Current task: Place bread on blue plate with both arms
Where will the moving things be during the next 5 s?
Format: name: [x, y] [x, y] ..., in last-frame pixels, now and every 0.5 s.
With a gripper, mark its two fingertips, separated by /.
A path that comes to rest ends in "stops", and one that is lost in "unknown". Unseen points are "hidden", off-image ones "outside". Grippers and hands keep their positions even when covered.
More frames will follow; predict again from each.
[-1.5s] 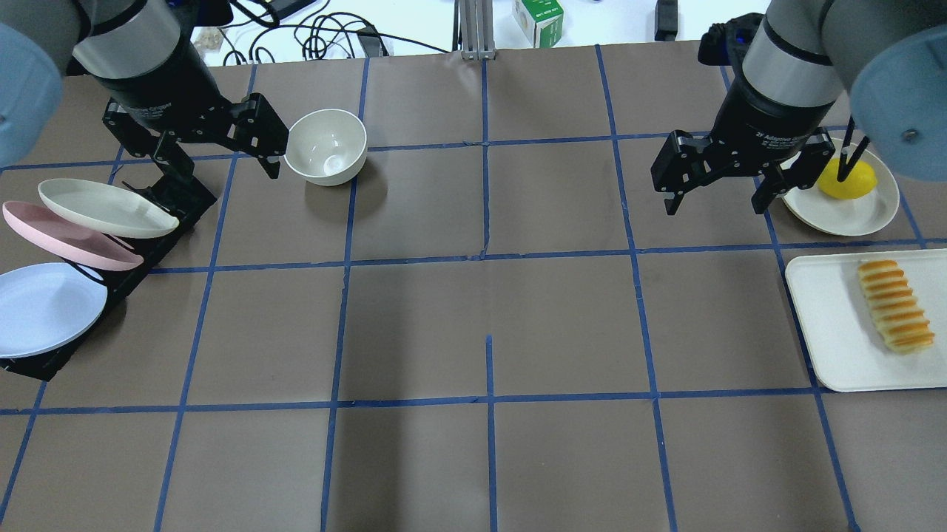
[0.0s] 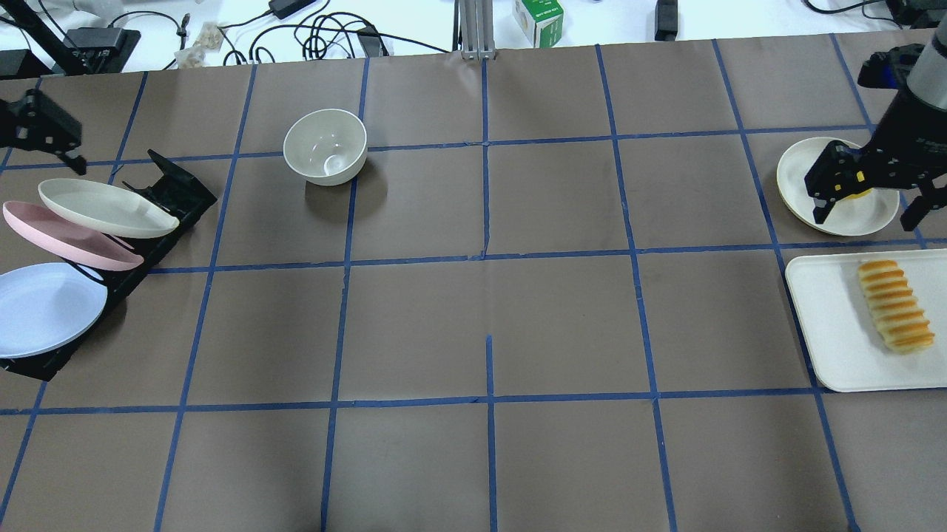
blue plate: [37, 309] [37, 309] [37, 309] [37, 309] [37, 309] [35, 312] [17, 312] [28, 319] [101, 321] [259, 269] [379, 245]
ridged golden bread: [895, 306] [895, 306] [895, 306] [895, 306] [894, 309] [909, 296] [912, 251] [853, 210] [776, 199] [743, 198] [707, 202]
robot's left gripper: outside/[79, 171] outside outside outside outside/[3, 295] outside outside outside [51, 309]/[51, 309] [212, 247]/[212, 247] [325, 234]/[325, 234]
robot's right gripper: [818, 220]/[900, 226] [863, 236]/[935, 243] [873, 259]/[936, 262] [864, 281]/[921, 283] [858, 292]/[910, 294] [890, 283]/[901, 283] [905, 232]/[915, 232] [839, 187]/[848, 188] [760, 175]/[768, 176] [732, 175]/[740, 176] [697, 179]/[705, 181]

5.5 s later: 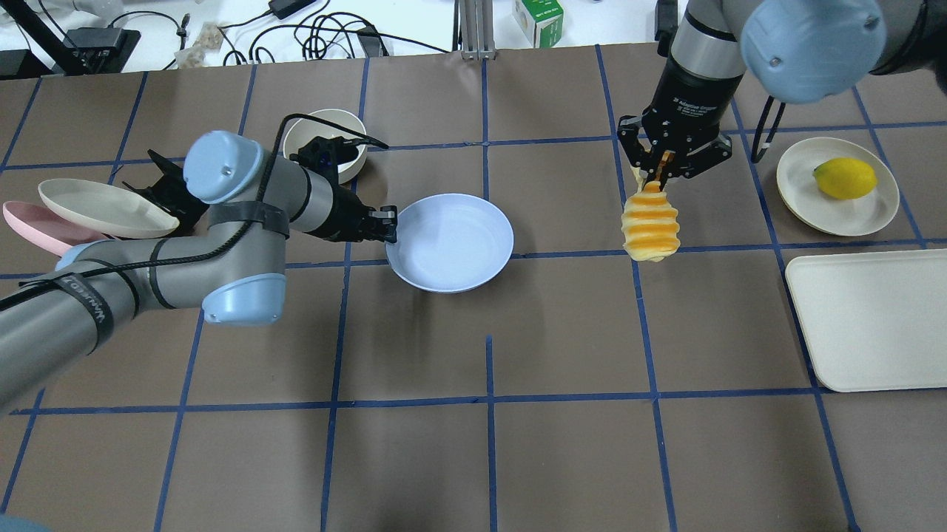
blue plate: [450, 242] [470, 263] [478, 270] stops
ridged golden bread: [651, 216] [586, 219] [544, 234] [518, 256] [492, 278] [485, 280] [491, 274] stops
robot's left gripper: [396, 238]/[396, 238] [424, 259]/[424, 259] [377, 220]/[418, 212] [289, 183]/[351, 181] [238, 177]/[313, 180] [217, 164]/[295, 166] [191, 161]/[269, 155] stops
robot's right gripper: [642, 192]/[650, 194] [574, 193]/[581, 194] [526, 201]/[532, 202] [495, 223]/[501, 225] [479, 256]/[485, 257] [466, 262]/[491, 265] [453, 234]/[507, 242] [477, 213]/[535, 223] [595, 164]/[662, 173] [651, 159]/[727, 170] [656, 155]/[735, 166]

